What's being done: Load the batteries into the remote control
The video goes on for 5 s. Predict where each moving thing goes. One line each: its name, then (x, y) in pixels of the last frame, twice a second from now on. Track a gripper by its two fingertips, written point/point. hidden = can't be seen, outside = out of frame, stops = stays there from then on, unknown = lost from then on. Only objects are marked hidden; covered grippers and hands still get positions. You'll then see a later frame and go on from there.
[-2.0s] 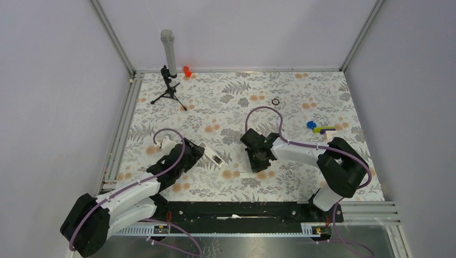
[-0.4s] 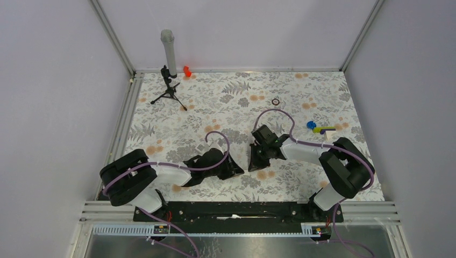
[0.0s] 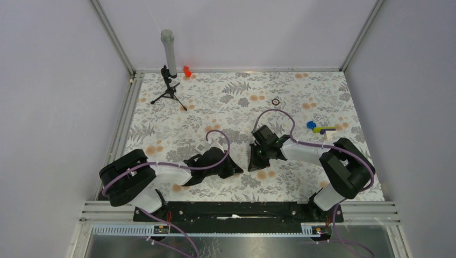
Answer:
white battery cover: (247, 173) (249, 146) (243, 106) (244, 103) (244, 104) (244, 108) (245, 104) (244, 94) (243, 86) (242, 89) (240, 98)
robot's left gripper: (242, 171)/(243, 170) (245, 147)/(245, 147) (245, 110)/(246, 111) (242, 106)/(242, 107) (244, 109)/(244, 109) (244, 110)/(245, 113) (223, 99)/(242, 111) (237, 106)/(241, 98) (242, 96)/(242, 89) (243, 93)/(243, 92) (239, 104)/(239, 104)
robot's right gripper: (249, 170)/(249, 170) (254, 143)/(267, 146) (252, 105)/(258, 119) (250, 99)/(251, 108) (246, 100)/(248, 108) (246, 108)/(246, 108) (246, 100)/(246, 100) (246, 81)/(246, 81) (243, 80)/(243, 80) (243, 81)/(243, 81) (243, 87)/(245, 96)

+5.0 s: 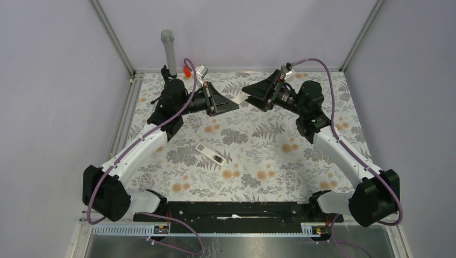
white battery cover: (240, 98) (239, 117) (239, 122) (237, 120) (222, 156) (221, 159) (223, 154) (224, 150) (219, 152) stops
robot's left gripper: (238, 105)/(238, 105) (235, 124)/(235, 124) (234, 127)/(234, 127) (228, 123)/(231, 121) (183, 151)/(198, 141) (188, 149)/(197, 140) (192, 151)/(198, 144) (184, 153)/(196, 143) (189, 158)/(198, 151) stops
robot's right gripper: (243, 89)/(245, 97) (242, 112)/(244, 112) (243, 119)/(243, 119) (241, 118)/(241, 118) (226, 153)/(226, 153) (219, 164)/(219, 164) (221, 158)/(221, 158) (225, 145)/(225, 145) (222, 150)/(222, 150) stops

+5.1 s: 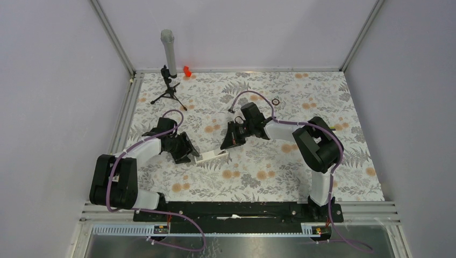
robot's right gripper: (222, 148)/(222, 148) (224, 149)/(224, 149) (225, 149)/(226, 149) (224, 150)/(227, 151) (224, 150)/(229, 150) (225, 150)/(231, 151) (226, 152)/(231, 153) (227, 153)/(228, 153) stops

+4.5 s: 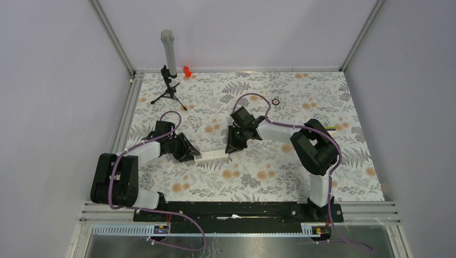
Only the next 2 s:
robot's left gripper: (196, 157)/(200, 154) (197, 157)/(199, 154) (195, 156)/(198, 152) (179, 136)/(194, 127) (142, 117)/(163, 107)
robot's right gripper: (226, 153)/(227, 153) (225, 154)/(227, 154) (223, 153)/(228, 153) (234, 128)/(247, 130) (294, 101)/(317, 107)

